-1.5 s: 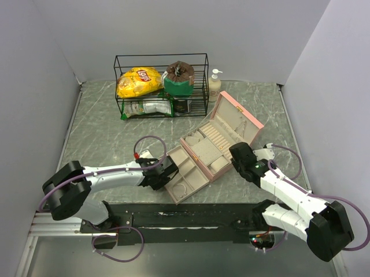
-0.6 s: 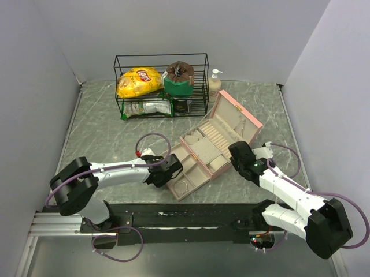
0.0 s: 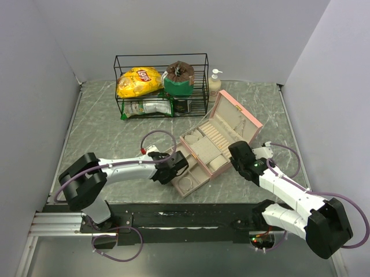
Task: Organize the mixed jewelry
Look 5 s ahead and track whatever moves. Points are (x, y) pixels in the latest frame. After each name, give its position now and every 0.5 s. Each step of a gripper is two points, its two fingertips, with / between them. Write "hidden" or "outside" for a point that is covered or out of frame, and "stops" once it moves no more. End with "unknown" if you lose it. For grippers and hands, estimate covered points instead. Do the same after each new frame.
robot's left gripper: (167, 178)/(170, 176) (168, 176)/(171, 175) (168, 173)/(178, 167) (153, 179)/(169, 169) (151, 184)/(163, 176) (158, 182)/(164, 178) (164, 180)/(168, 177) (169, 177)/(171, 175) (173, 175)/(175, 174) (175, 175)/(179, 173) (180, 171)/(185, 168)

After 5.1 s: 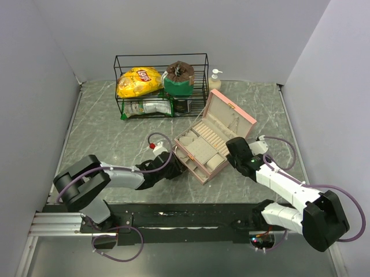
pink jewelry box: (214, 136) (214, 135) (214, 134) (205, 142) (203, 144) (203, 144) (202, 143) (199, 141) (197, 141) (192, 144) (191, 144)
robot's left gripper: (181, 170)/(186, 167) (187, 166)/(192, 163) (181, 172)/(187, 170) (162, 161)/(172, 158) (152, 158)/(165, 156) (152, 157)/(166, 155) (151, 158)/(165, 156) (147, 157)/(163, 155) (146, 157)/(162, 155) (145, 157)/(162, 155) (141, 155)/(160, 153)
robot's right gripper: (231, 156)/(231, 156) (229, 155)/(229, 155) (229, 155)/(229, 155) (227, 156)/(227, 156) (220, 150)/(230, 152) (219, 159)/(226, 162) (222, 161)/(224, 161) (221, 156)/(222, 156) (220, 154)/(221, 154) (214, 153)/(217, 153) (211, 138)/(223, 136)

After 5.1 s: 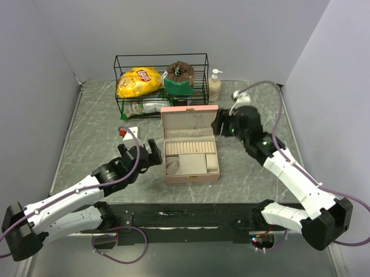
pink jewelry box: (191, 144) (191, 144) (191, 145) (191, 152) (192, 154) (192, 157) stops
robot's left gripper: (140, 154)/(159, 151) (135, 150)/(154, 146) (136, 146)/(154, 142) (135, 135)/(153, 131) (143, 136)/(161, 132) (148, 151)/(165, 149) (161, 161)/(177, 160) (164, 170)/(180, 167) (164, 170)/(180, 167) (151, 162)/(169, 159) (135, 146)/(152, 141)
robot's right gripper: (212, 123)/(226, 123) (209, 99)/(224, 102) (207, 107)/(221, 109) (209, 119)/(222, 122) (211, 138)/(222, 141) (213, 155)/(224, 157) (214, 160)/(226, 162) (213, 161)/(225, 164) (213, 161)/(224, 164) (217, 159)/(234, 163) (225, 152)/(242, 159)

